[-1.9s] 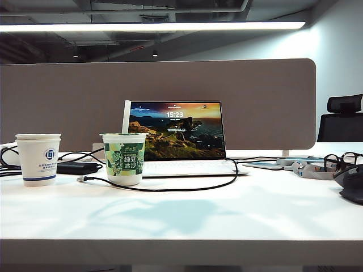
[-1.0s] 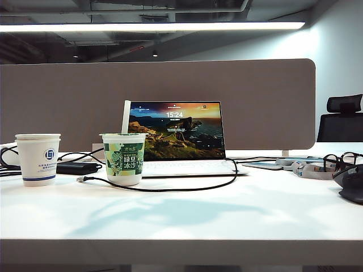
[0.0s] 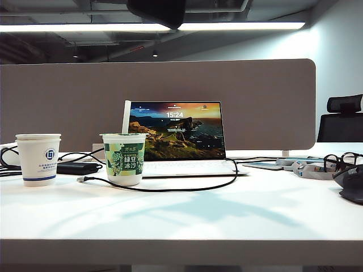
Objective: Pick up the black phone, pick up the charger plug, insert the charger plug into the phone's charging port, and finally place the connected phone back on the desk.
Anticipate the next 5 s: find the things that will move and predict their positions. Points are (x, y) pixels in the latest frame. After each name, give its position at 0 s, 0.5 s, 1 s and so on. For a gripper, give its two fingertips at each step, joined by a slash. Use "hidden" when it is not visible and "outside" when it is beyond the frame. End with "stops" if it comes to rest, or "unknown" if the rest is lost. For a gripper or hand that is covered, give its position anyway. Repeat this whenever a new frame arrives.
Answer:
black charging cable with silver plug: (186, 181) (186, 181) (186, 181) (186, 181) (186, 181) (186, 181) (186, 181) (187, 182) (190, 182) (199, 183) (201, 184)
black phone: (158, 8) (132, 2) (111, 1) hidden hidden hidden hidden hidden hidden hidden hidden
robot's right gripper: outside (212, 36)/(213, 38) (165, 105)/(189, 117) (174, 167)/(180, 158) (172, 139)/(174, 129) (174, 180)/(174, 172) (175, 194)/(174, 185) (175, 194)/(175, 193) (184, 192)/(184, 191) (223, 176)/(222, 176) (196, 161)/(195, 160)

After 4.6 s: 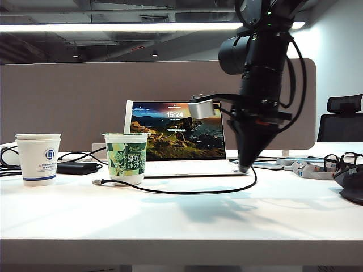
black charging cable with silver plug: (201, 184) (201, 184) (201, 184) (201, 184) (201, 184) (204, 184) (212, 185) (238, 184) (249, 183) stops
robot's right gripper: (233, 174)/(232, 174) (176, 151)/(177, 149) (153, 168)/(157, 163) (156, 188)/(161, 182) (158, 198)/(163, 191) (165, 198)/(165, 198) (193, 203)/(192, 202) (232, 202)/(231, 201) (256, 186)/(256, 186) (207, 175)/(217, 175) (170, 162)/(184, 161)

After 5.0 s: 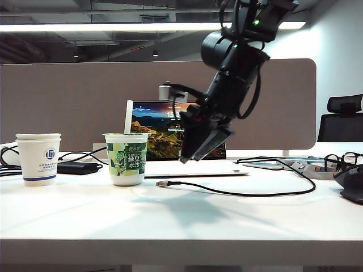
robot's right gripper: (169, 163)/(183, 161) (155, 152)/(175, 154) (162, 124)/(174, 139) (160, 107)/(167, 123) (167, 128)/(166, 133) (167, 147)/(166, 152) (163, 167)/(162, 174) (169, 162)/(168, 174) (159, 157)/(157, 170) (154, 175)/(152, 188) (161, 185)/(161, 191)

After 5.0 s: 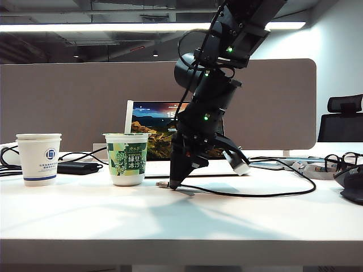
black charging cable with silver plug: (251, 184) (254, 182) (254, 181) (255, 174) (257, 173) (258, 168) (243, 152) (225, 124) (228, 106) (238, 92) (243, 84)
robot's right gripper: (161, 185)/(161, 191) (169, 192)/(169, 193) (170, 191)/(170, 192) (167, 172)/(169, 173) (173, 175)/(174, 177) (191, 175)/(192, 176) (163, 135)/(166, 136) (154, 63)/(156, 65) (162, 8)/(164, 10) outside outside

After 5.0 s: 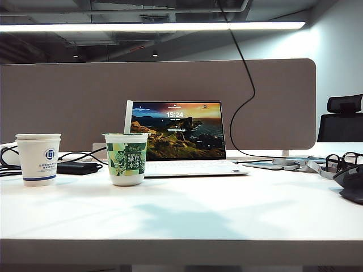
black charging cable with silver plug: (243, 84) (248, 79) (252, 75) (254, 74) (255, 74) (255, 74) (251, 74) stops

